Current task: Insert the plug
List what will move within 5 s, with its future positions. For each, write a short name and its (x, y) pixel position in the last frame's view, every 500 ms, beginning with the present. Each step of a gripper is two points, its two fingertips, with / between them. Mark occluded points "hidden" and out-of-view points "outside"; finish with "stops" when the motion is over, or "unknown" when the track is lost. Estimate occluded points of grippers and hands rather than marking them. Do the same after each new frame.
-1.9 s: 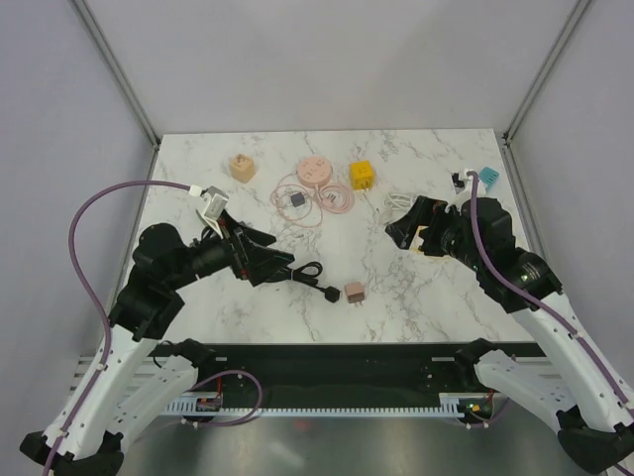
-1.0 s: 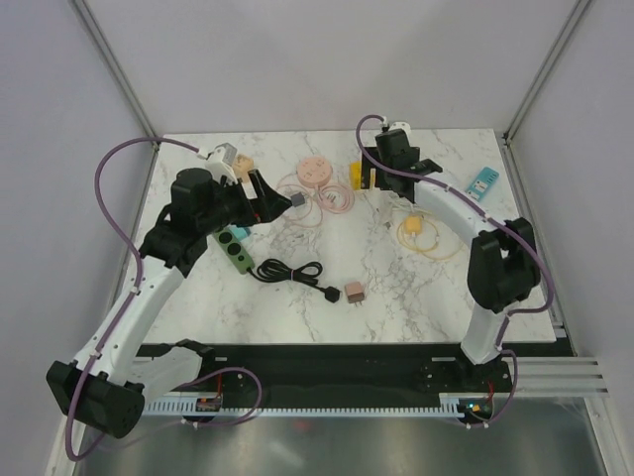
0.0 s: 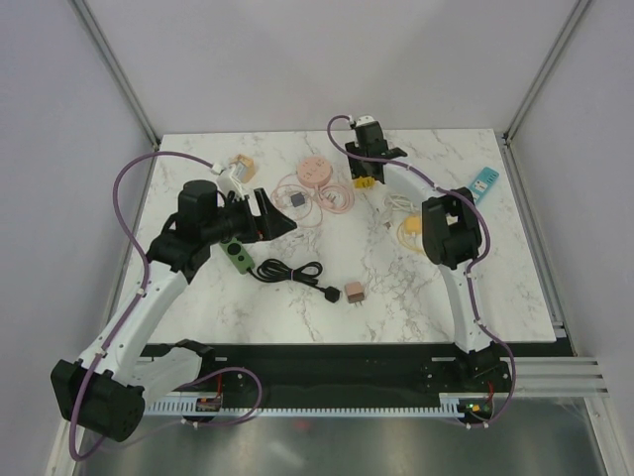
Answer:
yellow cube adapter: (363, 175) (346, 206) (330, 237) (332, 263) (322, 275) (316, 286) (310, 285) (307, 284) (303, 284) (306, 280) (283, 232)
robot's left gripper: (273, 226)/(295, 223) (268, 220)/(290, 218) (275, 201)/(289, 240) (298, 214)/(291, 264) (311, 237)/(295, 287) (313, 248)/(295, 296) (311, 262)/(293, 307) (314, 265)/(295, 307) (313, 269)/(299, 302) (314, 266)/(305, 296) (277, 209)/(288, 230)
robot's right gripper: (357, 170)/(373, 166) (356, 155)/(376, 149) (333, 231)/(339, 231) (340, 256)/(332, 247) (327, 268)/(319, 261) (321, 277)/(312, 269) (313, 275)/(306, 268) (310, 274)/(304, 268) (306, 274)/(301, 269) (315, 242)/(311, 237) (351, 235)/(351, 220)

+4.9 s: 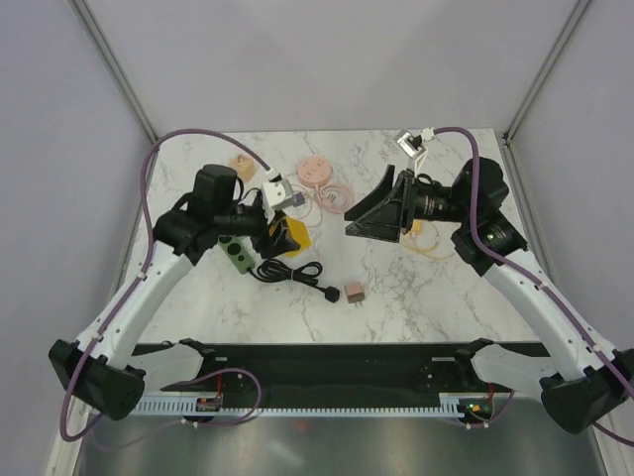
yellow cube adapter: (293, 236) (234, 217) (215, 215) (209, 218) (205, 212) stops
robot's left gripper: (291, 223)/(299, 245) (224, 198)/(241, 212) (214, 205)/(230, 217) (204, 209)/(219, 221) (203, 196)/(217, 209) (205, 200)/(217, 212) (205, 198)/(217, 210) (207, 200)/(220, 213) (206, 201)/(219, 214) (207, 200)/(220, 213) (200, 202)/(222, 217)
robot's right gripper: (347, 228)/(345, 215) (353, 250)/(362, 237) (349, 247)/(363, 238) (344, 243)/(359, 238) (339, 241)/(354, 239) (335, 226)/(350, 226) (334, 226)/(351, 228) (335, 225)/(352, 227) (334, 223)/(352, 225) (335, 222)/(353, 222) (340, 221)/(355, 217)

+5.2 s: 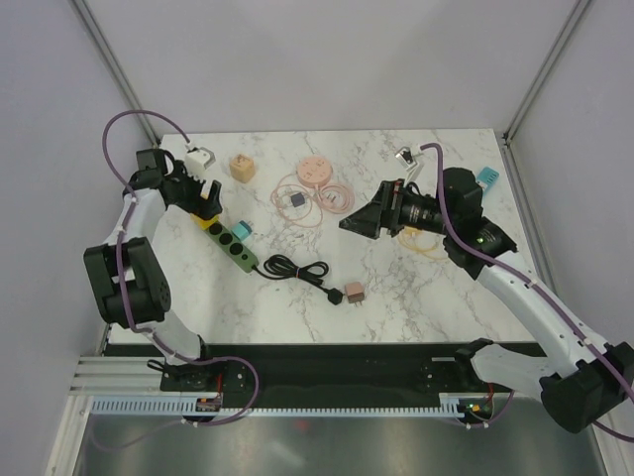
robot's left gripper: (198, 194)/(221, 209) (179, 172)/(209, 171) (193, 189)/(193, 189) (195, 210)/(195, 210) (196, 211)/(196, 211) (201, 196)/(202, 196) (290, 219)/(316, 231) (284, 221)/(312, 237) (283, 221)/(310, 232) (263, 223)/(282, 219) (267, 229)/(284, 223)
robot's right gripper: (342, 222)/(357, 217) (348, 223)/(363, 217) (354, 226)/(369, 219) (355, 227)/(371, 221) (356, 229)/(374, 225) (361, 225)/(386, 228) (390, 200)/(423, 208) (351, 256)/(378, 251) (359, 288)/(385, 280) (354, 297)/(379, 288) (349, 300)/(374, 290)

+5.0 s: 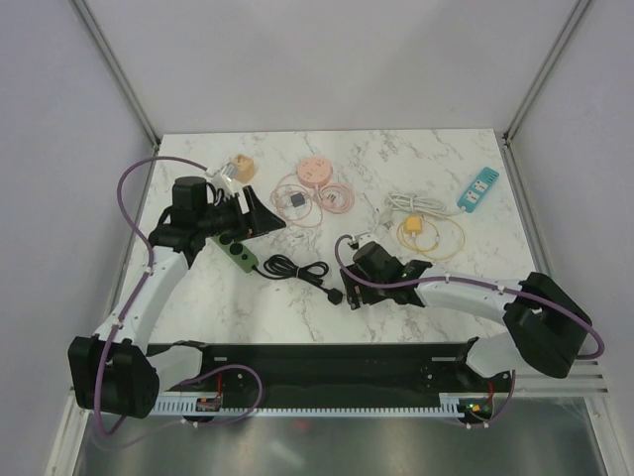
small pink plug: (355, 293) hidden (347, 278) (339, 275) (332, 279) (331, 280) (321, 261) (256, 227) hidden hidden hidden
robot's left gripper: (267, 229)/(284, 223) (270, 236)/(284, 229) (295, 255)/(306, 250) (318, 267)/(330, 264) (332, 276)/(342, 274) (337, 278)/(341, 276) (327, 262)/(333, 261) (246, 224)/(253, 220) (220, 240)/(227, 235) (220, 240)/(227, 235) (229, 238)/(236, 233)
robot's right gripper: (349, 300)/(374, 290) (350, 298)/(365, 292) (344, 286)/(358, 280) (333, 286)/(345, 278) (332, 288)/(344, 280) (334, 289)/(346, 281) (334, 283)/(358, 266) (347, 283)/(371, 266) (348, 288)/(372, 272) stops

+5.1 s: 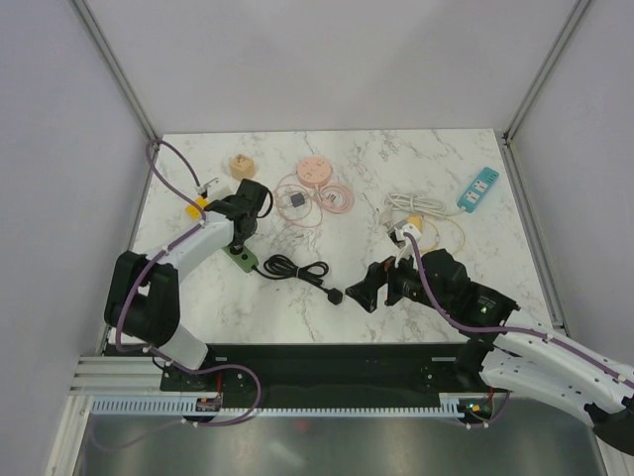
robot's left gripper: (230, 238)/(236, 233) (230, 238)/(236, 233) (230, 238)/(236, 234) (231, 240)/(237, 235) (231, 241)/(237, 236) (234, 247)/(240, 242) (234, 252)/(246, 241) (228, 259)/(253, 240) (243, 228)/(243, 228) (240, 235)/(240, 235) (233, 239)/(233, 239)

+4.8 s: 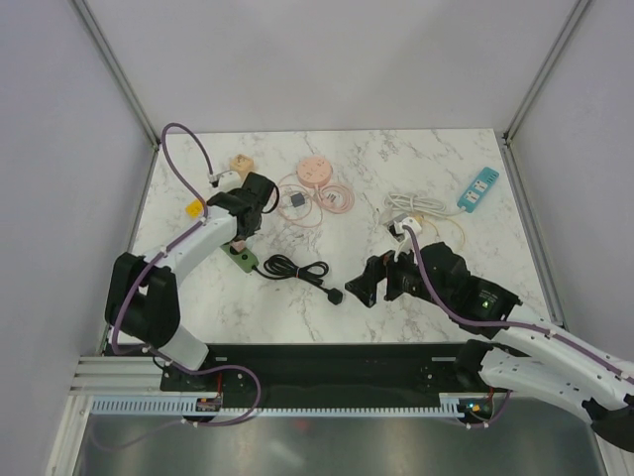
robot's left gripper: (235, 233)/(235, 233) (233, 231)/(236, 229) (243, 219)/(277, 218) (241, 220)/(274, 224) (244, 223)/(277, 227) (247, 224)/(279, 228) (246, 224)/(278, 228) (246, 224)/(278, 228) (246, 225)/(279, 229) (247, 225)/(279, 229) (268, 230)/(292, 233)
robot's right gripper: (346, 284)/(371, 269) (344, 258)/(374, 249) (417, 186)/(449, 200) (423, 198)/(449, 211) (419, 216)/(445, 223) (408, 226)/(434, 228) (400, 231)/(423, 231) (401, 229)/(426, 229) (408, 217)/(430, 216) (407, 231)/(426, 230) (410, 224)/(426, 223)

